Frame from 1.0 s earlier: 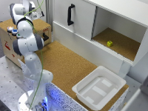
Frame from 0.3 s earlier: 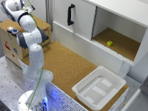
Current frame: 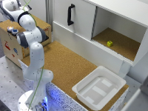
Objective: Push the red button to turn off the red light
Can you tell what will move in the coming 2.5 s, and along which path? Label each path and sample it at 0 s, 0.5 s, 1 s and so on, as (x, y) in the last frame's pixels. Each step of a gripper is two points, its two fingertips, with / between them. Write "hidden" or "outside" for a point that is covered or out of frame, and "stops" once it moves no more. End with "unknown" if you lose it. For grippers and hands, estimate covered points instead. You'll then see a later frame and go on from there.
gripper: (19, 17)/(12, 21) (17, 18)/(10, 21) (13, 18)/(6, 21) (10, 19)/(7, 21) (9, 21)/(9, 21) (10, 24)/(10, 24)

